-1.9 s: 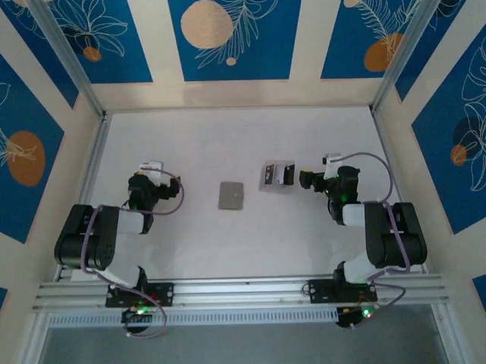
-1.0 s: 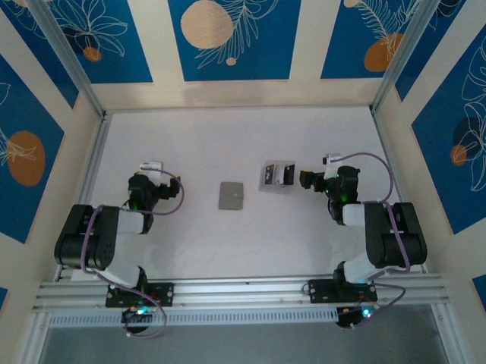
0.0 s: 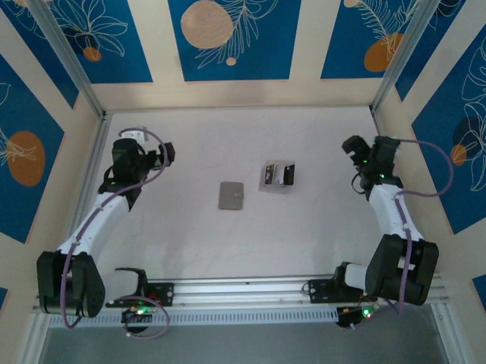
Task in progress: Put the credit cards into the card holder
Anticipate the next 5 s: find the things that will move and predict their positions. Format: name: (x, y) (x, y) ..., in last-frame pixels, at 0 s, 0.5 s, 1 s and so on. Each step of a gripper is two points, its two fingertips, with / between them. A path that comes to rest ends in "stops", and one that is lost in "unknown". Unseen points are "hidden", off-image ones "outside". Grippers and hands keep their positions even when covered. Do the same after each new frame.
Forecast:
grey card holder wallet: (231, 196) (231, 196) (231, 196) (231, 196) (231, 197) (232, 200) (235, 211) stops
robot's left gripper: (144, 150)/(169, 146) (205, 173)/(207, 172) (226, 185)/(226, 185) (224, 193)/(224, 193) (224, 193)/(224, 193) (225, 197)/(225, 197) (226, 208)/(226, 208) stops
robot's right gripper: (351, 143)/(366, 163) (261, 168)/(271, 170) (234, 191)/(242, 191) (232, 193)/(242, 193) (236, 192)/(238, 192) (250, 198)/(250, 198) (259, 207)/(267, 207) (244, 200)/(244, 200) (250, 209)/(251, 209) (250, 208)/(251, 209) (245, 208)/(251, 210)

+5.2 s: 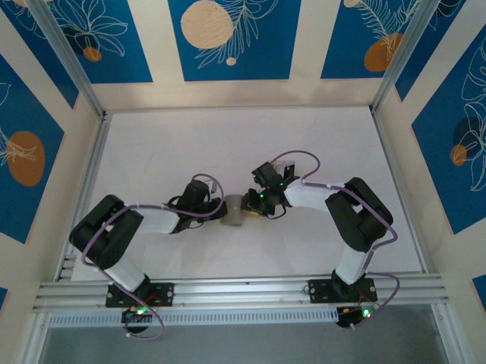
robot's left gripper: (226, 209)/(228, 209) (215, 215)/(226, 212) (214, 218)/(227, 213) (200, 220)/(215, 216) (202, 225)/(207, 224) (222, 224)/(226, 223) (219, 224)/(225, 223) (218, 234)/(226, 232) (218, 234)/(228, 233) (225, 219)/(234, 217) (225, 216)/(235, 214)
robot's right gripper: (243, 208)/(250, 210) (234, 204)/(244, 207) (222, 202)/(232, 204) (219, 215)/(228, 216) (223, 216)/(230, 217) (233, 212)/(239, 214) (233, 210)/(239, 214) (233, 210)/(239, 214) (232, 210)/(238, 214) (231, 210)/(237, 214) (240, 203)/(252, 207)

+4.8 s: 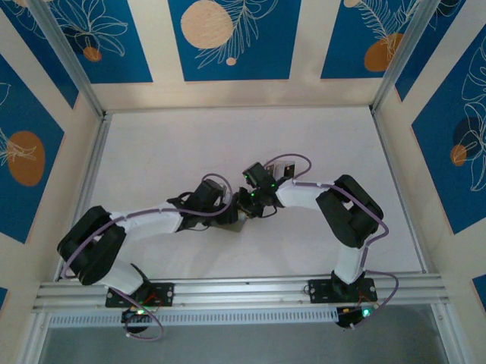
robot's left gripper: (225, 216)/(235, 215) (229, 210)/(238, 209) (233, 205)/(242, 204) (231, 206)/(241, 207) (226, 206)/(236, 208) (225, 206)/(235, 207) (219, 210)/(222, 210) (214, 222)/(216, 221) (214, 221)/(216, 221) (213, 221)/(222, 221) (214, 224)/(226, 227)
robot's right gripper: (232, 208)/(240, 212) (245, 192)/(257, 195) (246, 185)/(251, 185) (251, 191)/(254, 191) (253, 211)/(257, 211) (256, 221)/(260, 221) (248, 205)/(251, 205) (243, 209)/(244, 209) (236, 210)/(237, 210) (229, 211)/(230, 211) (226, 210)/(230, 211)

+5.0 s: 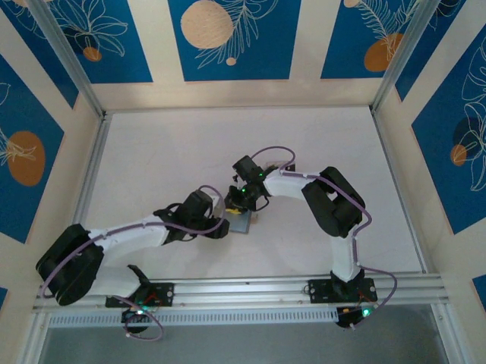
grey card holder wallet: (229, 217) (229, 216) (229, 215) (229, 215) (229, 215) (229, 215) (229, 215) (235, 216) (235, 217) (238, 218) (238, 218)
robot's left gripper: (214, 224)/(226, 227) (215, 219)/(226, 223) (215, 219)/(221, 221) (219, 217)/(225, 219) (217, 218)/(223, 220) (209, 211)/(219, 214) (190, 205)/(200, 206) (202, 215)/(209, 216) (198, 215)/(206, 216) (219, 216)/(225, 216) (226, 206)/(231, 206)
robot's right gripper: (226, 210)/(230, 211) (224, 209)/(230, 211) (224, 203)/(235, 206) (236, 204)/(242, 205) (239, 210)/(242, 210) (239, 215)/(241, 215) (240, 214)/(242, 214) (228, 204)/(233, 204) (222, 210)/(231, 210) (225, 207)/(237, 209) (238, 190)/(248, 193)

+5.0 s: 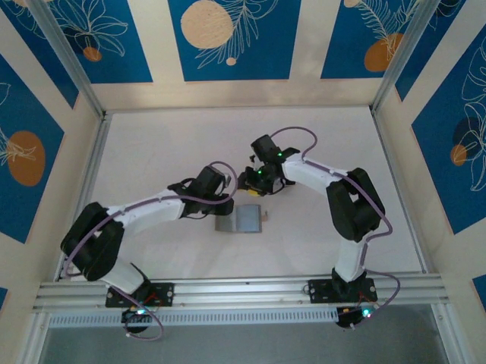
robot's left gripper: (226, 206)/(231, 207) (221, 218)/(226, 219) stops
robot's right gripper: (239, 189)/(248, 192) (276, 173)/(286, 176) (293, 172)/(301, 174) (289, 172)/(294, 173) (284, 173)/(290, 174) (284, 163)/(291, 166) (283, 158)/(288, 160) (284, 157)/(289, 159) (284, 158)/(287, 158) (285, 158)/(288, 159) (287, 161)/(289, 161)

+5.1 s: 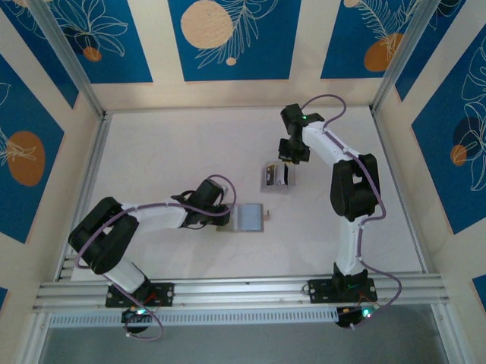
white patterned credit card: (290, 174) (290, 174) (290, 173) (284, 171) (257, 188) (234, 204) (231, 208) (232, 209) (233, 211) (234, 215) (234, 218)
robot's left gripper: (224, 217)/(227, 217) (224, 217)/(227, 217) (224, 217)/(227, 217) (223, 217)/(227, 218) (218, 222)/(222, 222) (217, 222)/(218, 222) stops
robot's right gripper: (288, 161)/(290, 161) (289, 169)/(291, 169) (291, 165)/(291, 165) (293, 156)/(294, 157) (255, 187)/(255, 187) (234, 200)/(235, 200) (233, 202)/(234, 202) (237, 201)/(237, 201) (236, 205)/(236, 205) (237, 209)/(237, 209) (238, 213)/(239, 213)

